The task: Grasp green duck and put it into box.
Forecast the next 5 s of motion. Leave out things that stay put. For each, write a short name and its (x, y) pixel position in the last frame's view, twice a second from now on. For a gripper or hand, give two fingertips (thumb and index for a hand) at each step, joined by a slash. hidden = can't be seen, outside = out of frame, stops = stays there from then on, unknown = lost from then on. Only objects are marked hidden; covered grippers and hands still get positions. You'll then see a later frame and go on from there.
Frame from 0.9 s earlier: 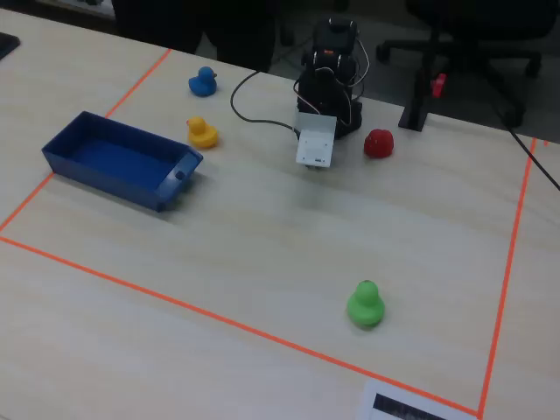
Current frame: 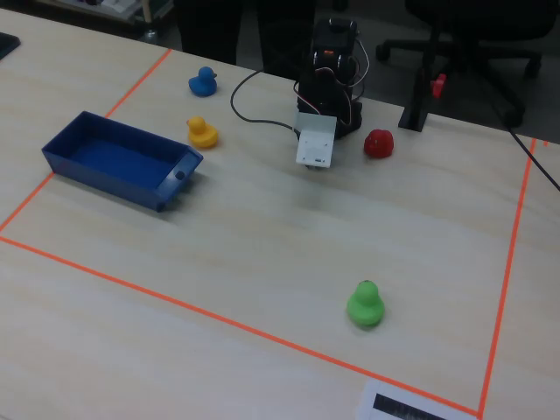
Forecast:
green rubber duck: (366, 305) (366, 305) (366, 305) (366, 305) (366, 305) (366, 305) (366, 305) (366, 305) (366, 305) (366, 305) (354, 296)
black robot gripper: (309, 168)/(315, 169) (309, 168)/(315, 169) (309, 168)/(315, 169) (309, 168)/(315, 169) (308, 167)/(314, 168) (309, 181)/(323, 181) (326, 212)/(364, 212) (344, 269)/(396, 262) (344, 295)/(401, 286) (344, 299)/(393, 293) (344, 291)/(366, 291)

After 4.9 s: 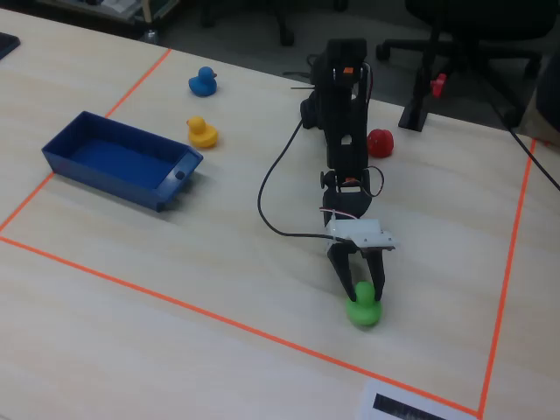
green rubber duck: (364, 305) (315, 257) (238, 180) (134, 108) (89, 120) (99, 145) (109, 153) stops
black robot gripper: (354, 301)/(377, 301) (304, 252)/(322, 253) (227, 175)/(238, 178) (125, 102)/(127, 108) (81, 113)/(80, 120) (92, 139)/(89, 146) (96, 138)/(90, 151) (141, 116)/(141, 124) (207, 108)/(214, 112) (270, 155)/(278, 157) (288, 166)/(296, 167)
human hand: outside outside outside outside (558, 159)/(551, 170) (558, 179)/(539, 189) (558, 173)/(544, 186) outside outside outside outside

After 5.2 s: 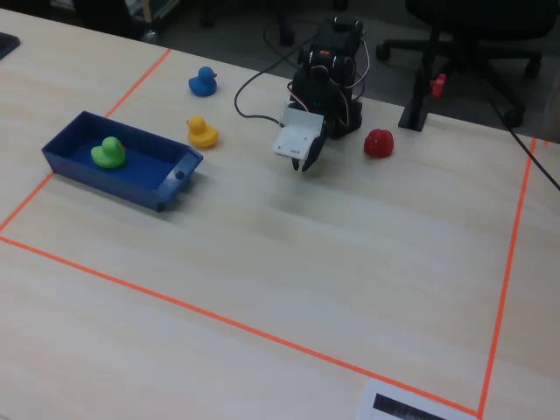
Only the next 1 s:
black robot gripper: (296, 170)/(304, 171) (302, 165)/(308, 167) (307, 166)/(313, 168)

